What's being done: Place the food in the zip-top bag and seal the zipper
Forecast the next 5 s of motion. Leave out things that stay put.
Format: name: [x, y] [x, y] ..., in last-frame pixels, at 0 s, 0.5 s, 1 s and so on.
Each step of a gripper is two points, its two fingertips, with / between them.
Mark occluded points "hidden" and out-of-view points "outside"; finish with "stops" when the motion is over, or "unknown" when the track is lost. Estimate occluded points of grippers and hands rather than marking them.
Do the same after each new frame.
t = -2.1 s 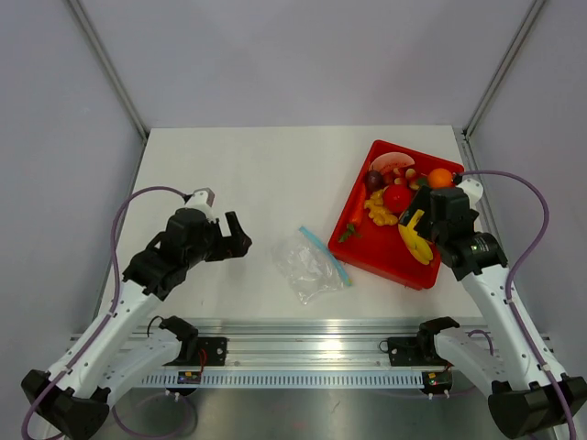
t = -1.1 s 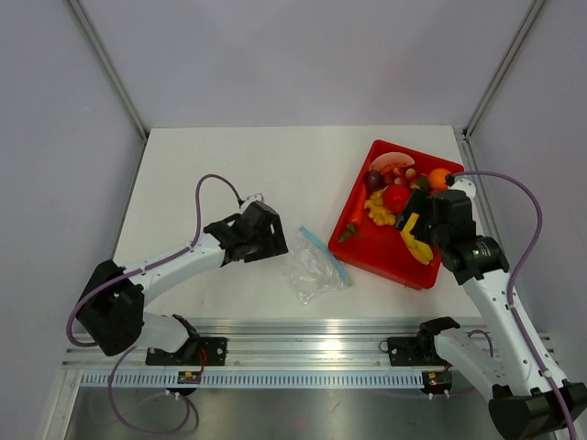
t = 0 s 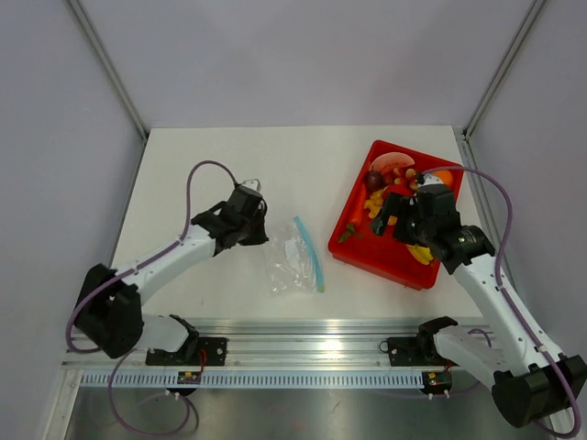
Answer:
clear zip-top bag with blue zipper: [293, 258] [270, 244] [279, 239] [283, 240] [288, 238] [300, 222] [303, 226] [305, 226] [304, 226] [301, 222] [302, 216]
robot's left gripper: [266, 237]/[266, 237] [251, 221]/[251, 221] [259, 213]/[259, 213] [263, 209]/[263, 209] [266, 211]/[266, 211] [246, 216]/[268, 217] [283, 232]/[300, 236] [297, 231]/[308, 233] [291, 229]/[291, 229] [280, 224]/[280, 224] [289, 220]/[289, 220]
robot's right gripper: [371, 225]/[400, 232] [327, 224]/[352, 228] [318, 233]/[340, 239] [305, 242]/[324, 244] [303, 241]/[303, 241] [309, 222]/[309, 222] [311, 229]/[311, 229] [311, 227]/[311, 227] [322, 234]/[322, 234] [325, 220]/[325, 220] [323, 217]/[324, 217]

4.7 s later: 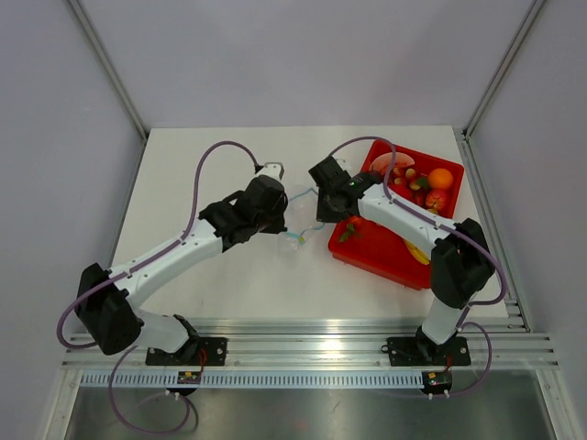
robot's right gripper: [324, 220]/[324, 220] [322, 215]/[331, 216] [329, 218]/[329, 218] [332, 220]/[332, 220] [324, 217]/[327, 218] [314, 212]/[324, 214] [312, 207]/[321, 209] [321, 214]/[321, 214] [321, 213]/[321, 213] [320, 213]/[320, 214] [313, 212]/[324, 214]

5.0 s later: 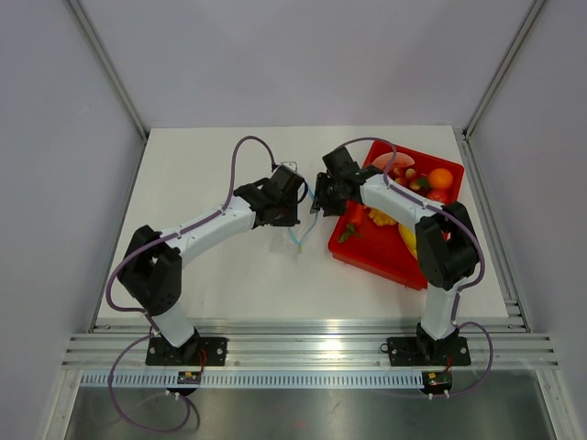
dark purple fruit with stem: hidden hidden hidden [373, 180] [373, 180] [373, 180] [373, 180] [373, 180] [373, 181] [379, 178] [357, 191]
robot's right gripper: [312, 212]/[324, 214] [320, 197]/[336, 202] [386, 192]/[405, 205] [366, 208]/[382, 217] [378, 173]/[382, 175] [373, 168]/[383, 170] [372, 163]/[380, 164] [370, 167]/[375, 167] [375, 168]/[375, 168] [383, 166]/[383, 166] [367, 176]/[367, 176]

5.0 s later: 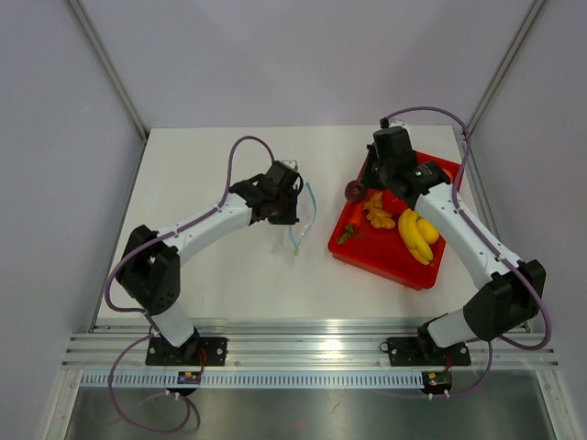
clear zip-top bag with blue zipper: [294, 222] [297, 221] [295, 220] [295, 218] [302, 216] [304, 215] [300, 211] [295, 205] stops
dark purple fruit with stem: [355, 192] [310, 202] [307, 207] [306, 217] [309, 221] [307, 220] [304, 216] [300, 212] [297, 208] stops
robot's left gripper: [295, 221]/[295, 221] [296, 220]/[296, 220] [296, 218]/[296, 218] [299, 217]/[299, 217] [301, 218]/[301, 218] [300, 216]/[300, 216] [297, 214]/[297, 214] [277, 210]/[277, 210] [264, 207]/[264, 207] stops
robot's right gripper: [362, 177]/[362, 177] [318, 187]/[318, 187] [314, 193]/[314, 193] [313, 202]/[313, 202] [310, 206]/[321, 208] [322, 207]/[335, 210] [323, 216]/[323, 216] [318, 209]/[318, 209] [317, 210]/[317, 210] [321, 209]/[321, 209] [322, 208]/[322, 208]

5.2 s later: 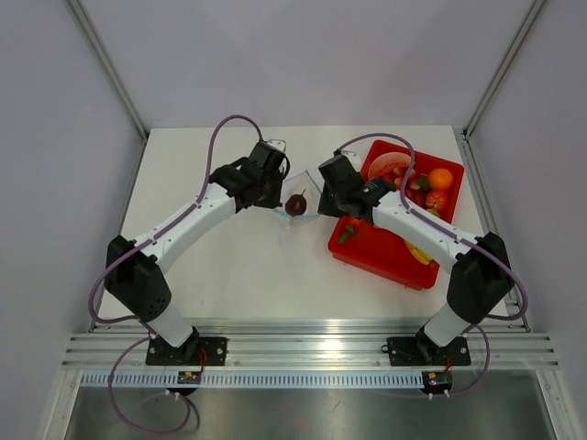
dark purple fruit with stem: [295, 205] [294, 203] [294, 213] [295, 219] stops
red tomato: hidden hidden [395, 200] [395, 200] hidden hidden [395, 200] [395, 199] [383, 196] [346, 193] [305, 202]
robot's left gripper: [274, 201]/[274, 201] [281, 199]/[281, 199] [278, 210]/[278, 210] [280, 211]/[280, 211] [282, 211]/[282, 211] stops
robot's right gripper: [323, 209]/[323, 209] [321, 206]/[321, 206] [318, 213]/[318, 213] [317, 215]/[317, 215] [313, 199]/[331, 202] [386, 177]/[414, 192] [390, 194]/[417, 208] [384, 192]/[408, 204] [391, 183]/[412, 194] [338, 189]/[361, 195] [294, 196]/[317, 200]

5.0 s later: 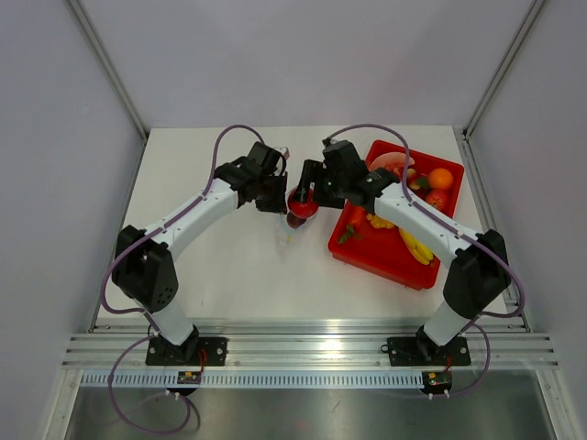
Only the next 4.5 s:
red tomato: [303, 203] [305, 213] [308, 218] [308, 217] [307, 215] [301, 215] [295, 215] [295, 217] [298, 220] [297, 226]
robot's left gripper: [286, 211]/[286, 211] [289, 211]/[289, 211] [294, 210]/[294, 210] [295, 209]/[295, 209] [295, 208]/[295, 208] [292, 204]/[292, 204] [271, 202]/[271, 202] [289, 205]/[289, 205] [280, 209]/[280, 209] [289, 213]/[289, 213]
robot's right gripper: [294, 199]/[317, 203] [296, 210]/[319, 213] [298, 216]/[325, 218] [313, 202]/[338, 206] [327, 210]/[342, 216] [320, 223]/[321, 223] [316, 211]/[316, 211] [317, 211]/[317, 211] [324, 211]/[324, 211] [317, 210]/[331, 212]

